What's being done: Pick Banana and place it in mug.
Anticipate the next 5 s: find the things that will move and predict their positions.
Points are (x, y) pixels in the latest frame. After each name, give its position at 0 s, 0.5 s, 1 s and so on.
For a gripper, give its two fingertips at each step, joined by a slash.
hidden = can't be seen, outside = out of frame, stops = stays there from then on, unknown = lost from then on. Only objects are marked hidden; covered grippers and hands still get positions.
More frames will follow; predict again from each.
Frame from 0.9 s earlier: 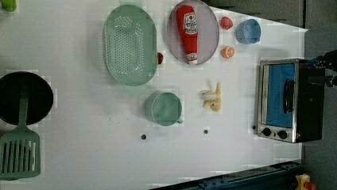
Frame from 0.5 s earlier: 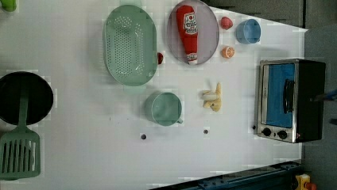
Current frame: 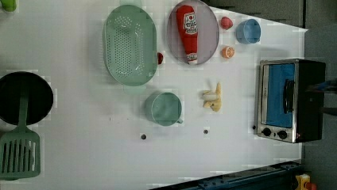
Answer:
plush peeled banana: (213, 98) (213, 98) (213, 98) (213, 100) (213, 99) (212, 92) (227, 92) (220, 91) stops
robot gripper: (305, 90)/(320, 110) (238, 106)/(255, 113) (221, 104)/(226, 105) (212, 109)/(216, 111) (206, 113)/(209, 114) (213, 102)/(215, 103) (237, 101)/(240, 103) (267, 104)/(269, 106) (247, 112)/(249, 114) (209, 113)/(212, 114) (191, 114)/(194, 115)

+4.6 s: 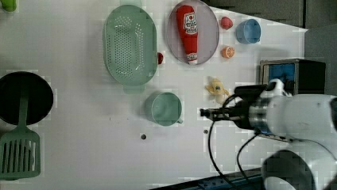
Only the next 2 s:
robot gripper: (200, 112)/(203, 113) (187, 115)/(190, 116) (174, 117)/(178, 119) (186, 106)/(191, 108) (259, 97)/(262, 98)

